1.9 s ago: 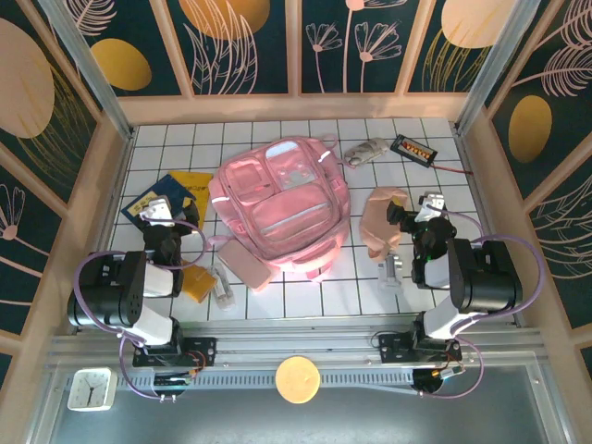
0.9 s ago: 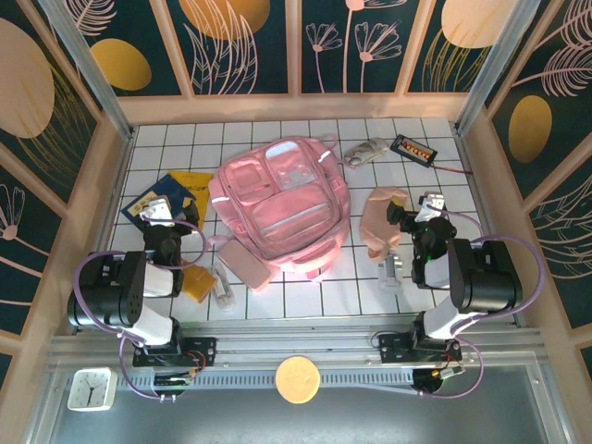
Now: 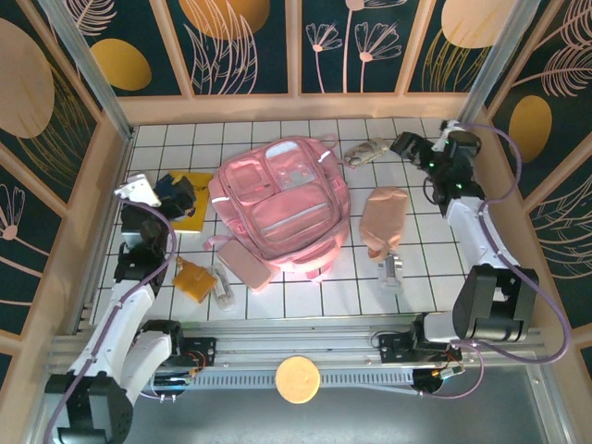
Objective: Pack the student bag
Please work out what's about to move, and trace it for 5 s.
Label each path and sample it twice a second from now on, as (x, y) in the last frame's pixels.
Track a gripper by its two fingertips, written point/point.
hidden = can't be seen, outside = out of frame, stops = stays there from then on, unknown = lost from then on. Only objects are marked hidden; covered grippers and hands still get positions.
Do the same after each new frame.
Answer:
pink backpack: (281, 203) (281, 203) (280, 203) (279, 203) (276, 203) (268, 212) (265, 215) stops
robot's left gripper: (145, 187)/(179, 176) (232, 199)/(263, 206) (282, 203)/(307, 224) (301, 208)/(318, 226) (308, 214)/(308, 215) (283, 211)/(284, 212) (275, 217)/(276, 218) (275, 216)/(275, 217) (273, 215)/(274, 216) (271, 213)/(271, 213) (268, 208)/(268, 209)
robot's right gripper: (403, 139)/(429, 151) (343, 200)/(361, 209) (338, 216)/(347, 221) (340, 218)/(343, 220) (335, 212)/(345, 217) (345, 186)/(359, 177) (334, 220)/(340, 206) (325, 219)/(330, 204) (325, 208)/(329, 199) (329, 205)/(329, 205) (322, 223)/(330, 199)

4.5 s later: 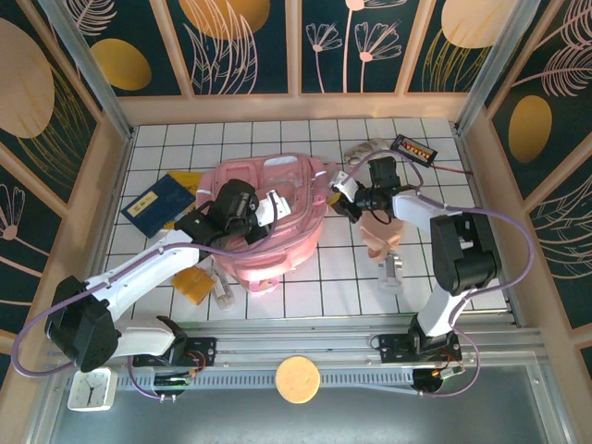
robot's left gripper: (271, 213)/(271, 213) (268, 208)/(268, 209) (264, 201)/(265, 202) (264, 199)/(265, 200) (265, 199)/(265, 199) (263, 197)/(263, 198) (269, 194)/(269, 195) (279, 192)/(279, 193) (266, 188)/(267, 188) (278, 197)/(279, 197) (282, 198)/(282, 198)
robot's right gripper: (329, 205)/(329, 204) (322, 223)/(330, 199) (319, 211)/(324, 198) (320, 203)/(321, 200) (321, 208)/(321, 208) (319, 221)/(319, 221) (312, 239)/(312, 239) (276, 238)/(276, 238) (252, 235)/(258, 235) (298, 219)/(315, 219) (305, 211)/(319, 218)

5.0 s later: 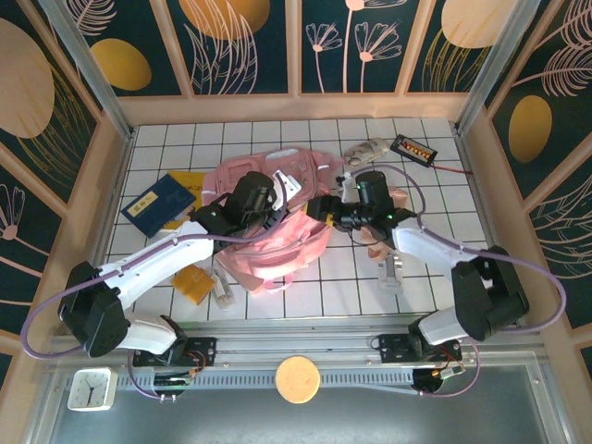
pink backpack: (268, 210) (271, 202) (274, 195) (277, 190) (276, 189) (275, 188) (278, 189) (280, 190) (276, 193) (270, 190) (265, 191)
robot's left gripper: (282, 198)/(283, 198) (267, 180)/(282, 194) (246, 173)/(269, 178) (260, 215)/(279, 215) (254, 213)/(275, 211) (251, 213)/(252, 213) (251, 213)/(252, 213) (245, 214)/(245, 214) (247, 222)/(254, 221) (244, 220)/(259, 215) (230, 225)/(248, 219)
robot's right gripper: (305, 211)/(318, 217) (303, 198)/(303, 199) (295, 178)/(295, 178) (284, 177)/(285, 178) (273, 180)/(274, 180) (270, 181)/(271, 182) (283, 180)/(284, 180) (295, 180)/(296, 181) (281, 190)/(287, 193) (257, 182)/(259, 183) (242, 192)/(245, 193)

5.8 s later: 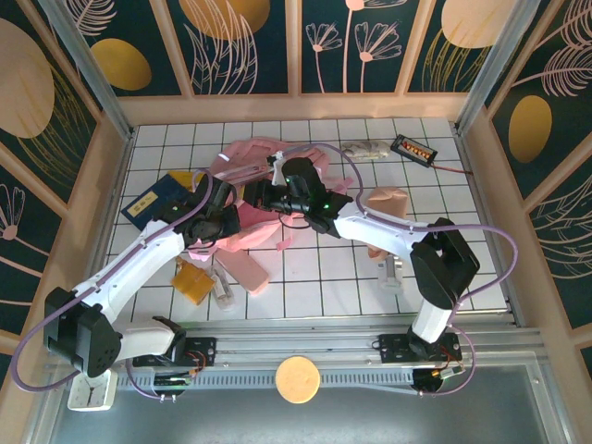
pink backpack: (265, 191) (265, 192) (278, 195) (283, 196) (284, 195) (285, 194) (285, 194) (285, 193) (285, 192) (285, 191) (298, 193)
robot's left gripper: (230, 226)/(231, 225) (237, 219)/(238, 219) (242, 223)/(242, 223) (248, 226)/(248, 226) (249, 235)/(260, 233) (250, 225)/(262, 225) (245, 230)/(260, 233) (242, 229)/(255, 232) (247, 231)/(248, 231) (232, 216)/(233, 216) (247, 210)/(247, 211)
robot's right gripper: (241, 193)/(242, 194) (275, 198)/(275, 198) (274, 217)/(275, 217) (297, 213)/(297, 213) (291, 202)/(294, 201) (285, 204)/(289, 203) (282, 202)/(287, 201) (279, 199)/(283, 198) (282, 200)/(284, 199) (313, 195)/(313, 194) (301, 197)/(312, 198)

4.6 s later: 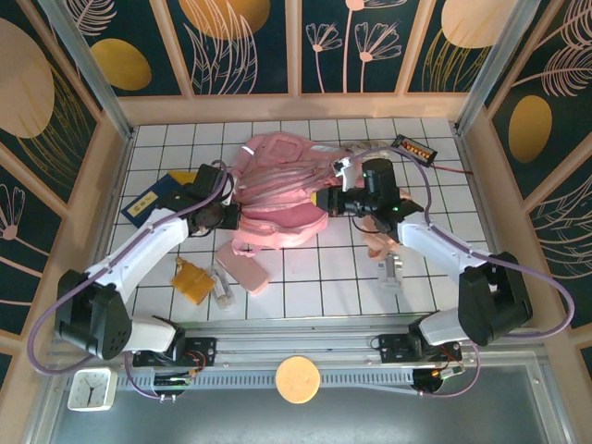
pink backpack: (285, 191) (301, 193) (308, 197) (306, 200) (303, 197) (299, 195) (293, 196) (288, 198) (288, 198) (293, 194) (296, 192)
robot's left gripper: (232, 216)/(233, 216) (259, 214)/(260, 214) (266, 220)/(266, 220) (280, 234)/(281, 234) (264, 236)/(265, 236) (234, 222)/(235, 222) (221, 190)/(256, 202) (266, 188)/(296, 208) (278, 183)/(281, 185) (286, 175)/(289, 176) (271, 146)/(274, 147)
robot's right gripper: (313, 196)/(314, 196) (295, 202)/(307, 206) (320, 203)/(340, 213) (317, 216)/(334, 231) (325, 181)/(326, 181) (329, 175)/(330, 175) (325, 165)/(325, 165) (310, 167)/(310, 168) (337, 157)/(352, 171) (317, 220)/(323, 223) (322, 229)/(325, 230)

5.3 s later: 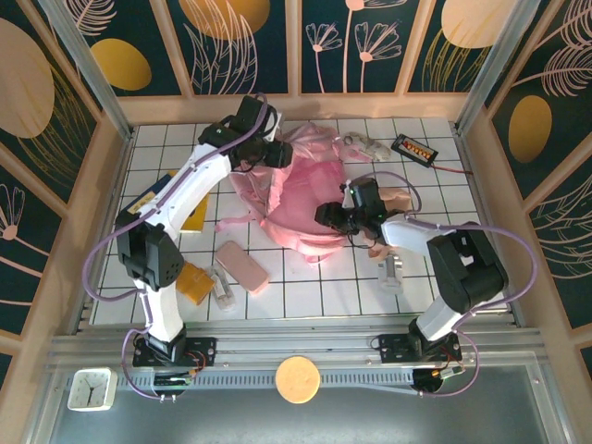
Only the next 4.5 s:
dark blue notebook: (158, 205) (158, 205) (158, 205) (158, 205) (158, 205) (158, 205) (159, 203) (163, 197) (181, 193) (208, 190)
robot's left gripper: (268, 153)/(285, 155) (212, 180)/(246, 177) (144, 242)/(162, 213) (136, 250)/(145, 220) (140, 248)/(150, 220) (145, 245)/(152, 221) (148, 230)/(152, 210) (152, 227)/(156, 214) (150, 211)/(151, 211) (193, 221)/(193, 221)
robot's right gripper: (316, 217)/(327, 221) (330, 196)/(348, 204) (231, 168)/(246, 174) (214, 185)/(226, 192) (227, 194)/(238, 201) (239, 191)/(250, 198) (243, 194)/(254, 200) (242, 196)/(254, 202) (249, 200)/(262, 206) (248, 189)/(259, 198)

